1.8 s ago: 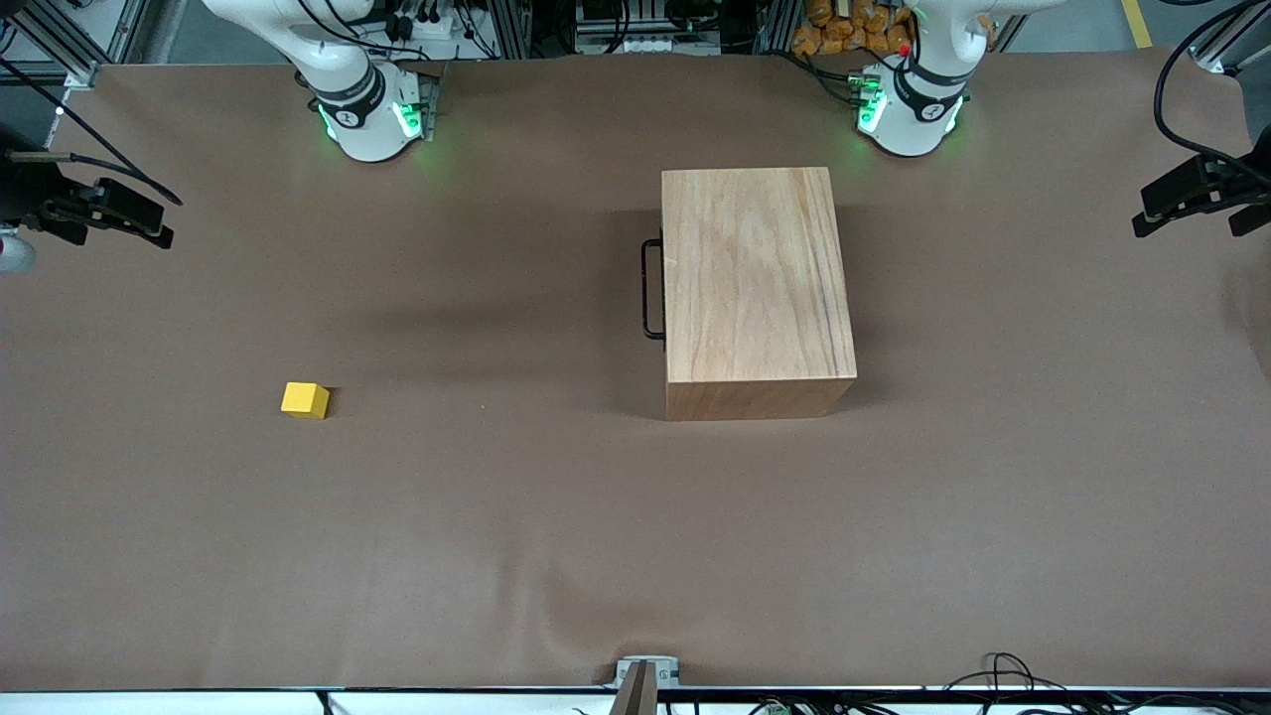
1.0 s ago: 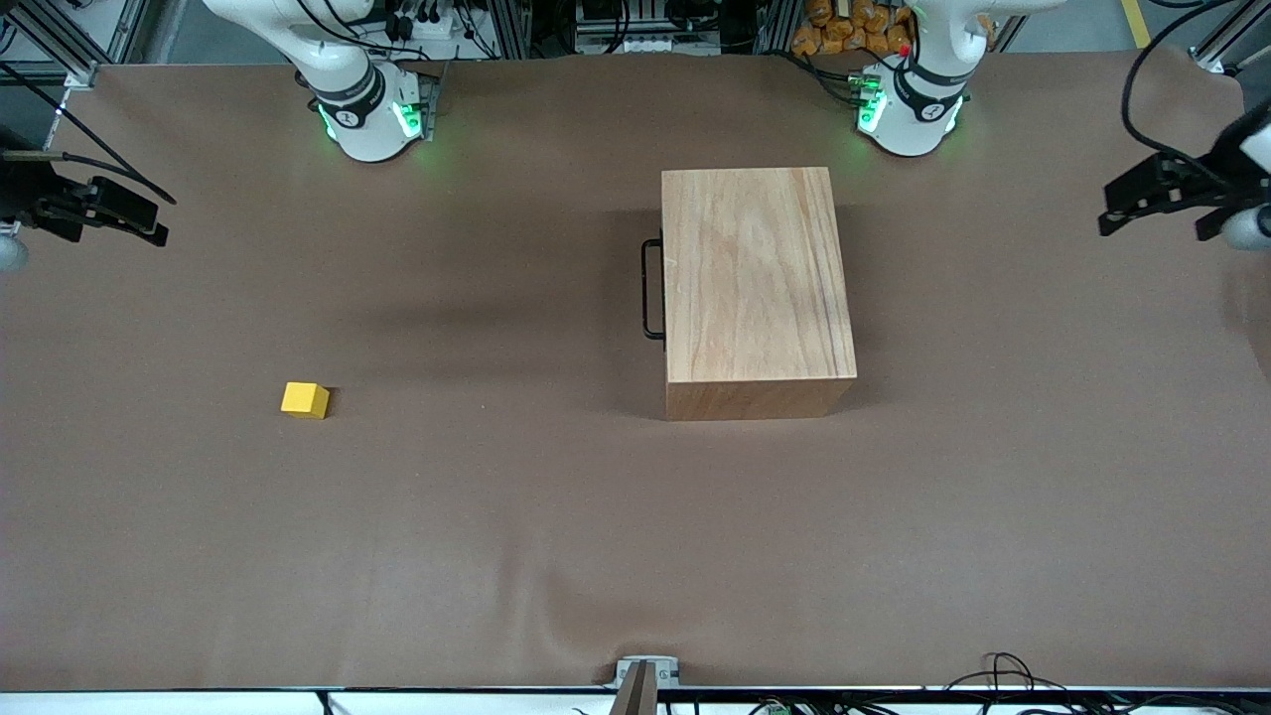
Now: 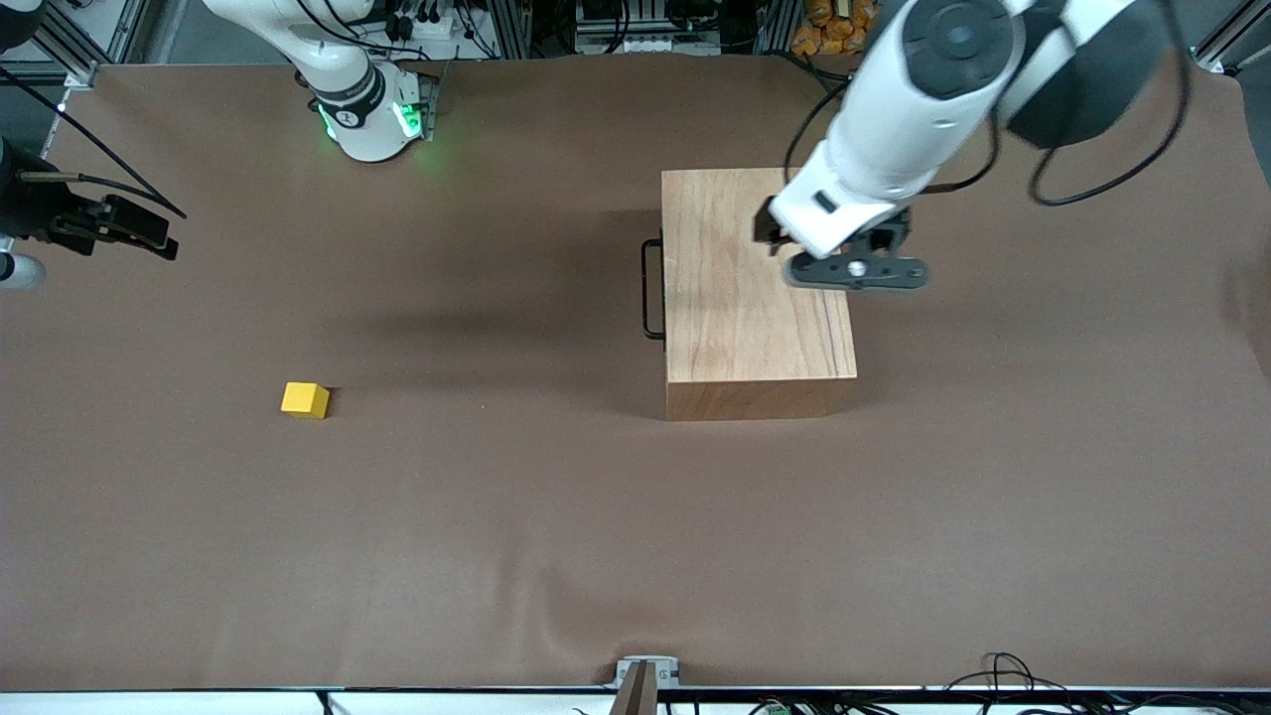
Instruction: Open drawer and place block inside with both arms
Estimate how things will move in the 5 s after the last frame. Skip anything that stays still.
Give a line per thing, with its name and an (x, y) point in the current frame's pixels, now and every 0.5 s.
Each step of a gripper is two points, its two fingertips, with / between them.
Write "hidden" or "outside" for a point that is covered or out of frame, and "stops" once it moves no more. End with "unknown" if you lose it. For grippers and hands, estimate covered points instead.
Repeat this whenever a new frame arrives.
wooden drawer with black handle: (747, 290) (747, 290) (747, 290) (747, 290) (747, 290) (747, 290) (747, 290) (747, 290) (739, 290) (725, 290) (713, 290)
robot's left gripper: (773, 248)/(849, 252) (663, 276)/(730, 270) (597, 293)/(658, 280) (575, 286)/(633, 271) (584, 296)/(640, 284) (590, 300)/(645, 291) (593, 302)/(647, 294) (592, 305)/(645, 299) (580, 306)/(634, 301) (564, 304)/(619, 301) (553, 303)/(607, 302)
robot's right gripper: (95, 248)/(172, 252) (98, 248)/(175, 252) (102, 249)/(178, 252) (91, 237)/(164, 244) (51, 228)/(125, 233) (74, 235)/(148, 238) (78, 236)/(151, 239) (76, 247)/(149, 250) (135, 312)/(203, 312) (182, 334)/(244, 333) (195, 331)/(254, 332)

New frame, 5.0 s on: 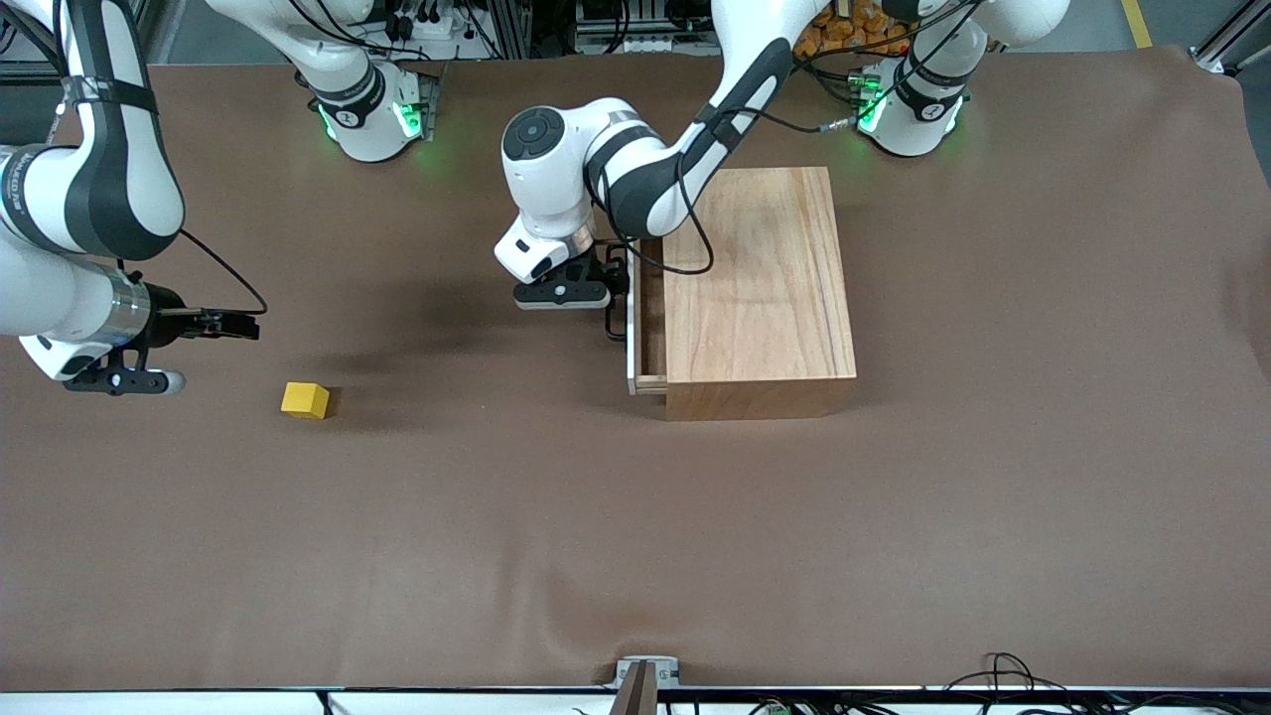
yellow block: (306, 401) (306, 401) (306, 401) (306, 401) (303, 400) (286, 400) (206, 353) (245, 325) (356, 318) (476, 312) (579, 308)
wooden drawer with black handle: (713, 290) (703, 290) (696, 290) (682, 290) (667, 290) (654, 290) stops
robot's left gripper: (553, 303)/(608, 302) (542, 304)/(597, 305) (535, 306)/(591, 307) (522, 302)/(577, 306) (505, 299)/(561, 306) (490, 285)/(546, 294) (504, 277)/(562, 283) (559, 278)/(625, 278) (666, 313)/(739, 310) (799, 369)/(875, 369) (913, 360)/(990, 366)
robot's right gripper: (195, 330)/(254, 331) (215, 358)/(273, 358) (247, 406)/(301, 406) (263, 410)/(313, 412) (282, 399)/(326, 403) (279, 391)/(307, 393) (198, 344)/(231, 345) (232, 317)/(267, 317) (352, 290)/(387, 291) (518, 281)/(554, 283) (567, 293)/(601, 295)

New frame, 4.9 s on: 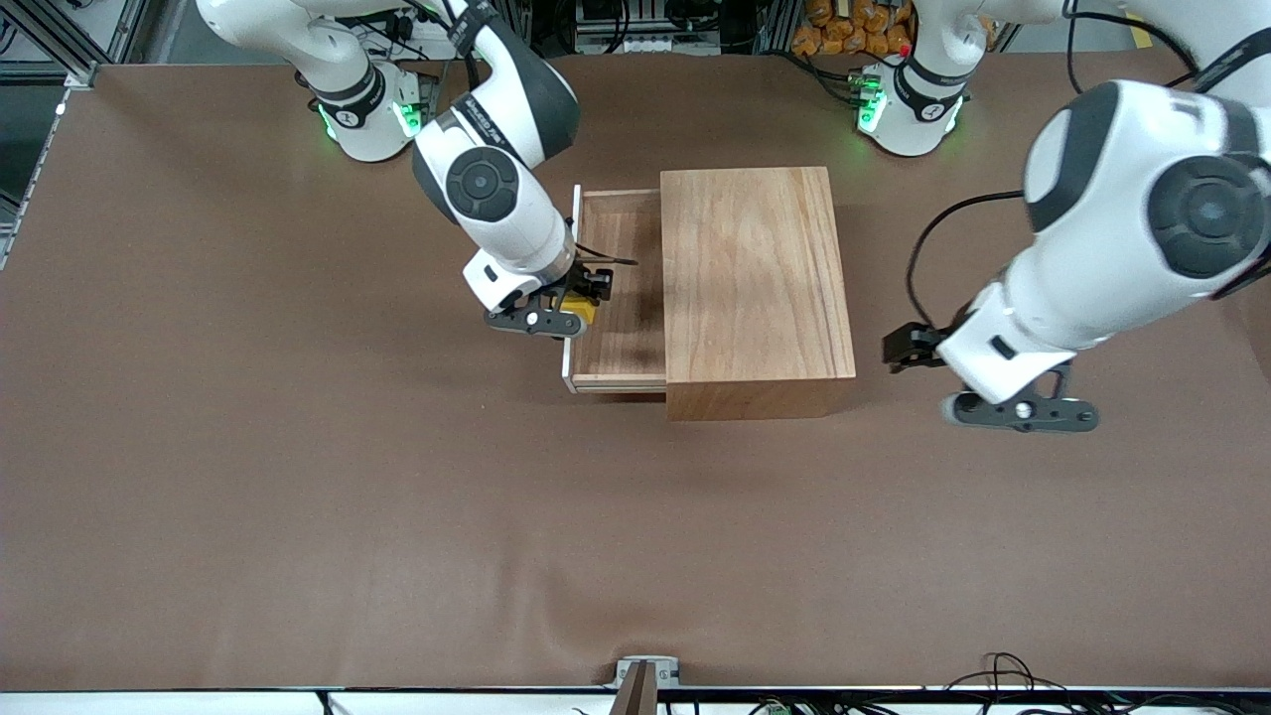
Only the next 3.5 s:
yellow block: (576, 308) (597, 306) (618, 305) (632, 304) stops
robot's left gripper: (894, 366)/(970, 371) (1003, 329)/(1082, 336) (1053, 267)/(1136, 274) (1068, 196)/(1154, 202) (1081, 225)/(1166, 228) (1115, 240)/(1204, 239) stops
robot's right gripper: (561, 295)/(595, 297) (620, 287)/(653, 290) (603, 289)/(653, 295) (545, 292)/(606, 303) (388, 308)/(455, 311) (236, 322)/(305, 323) (104, 270)/(179, 262) (82, 225)/(162, 217)

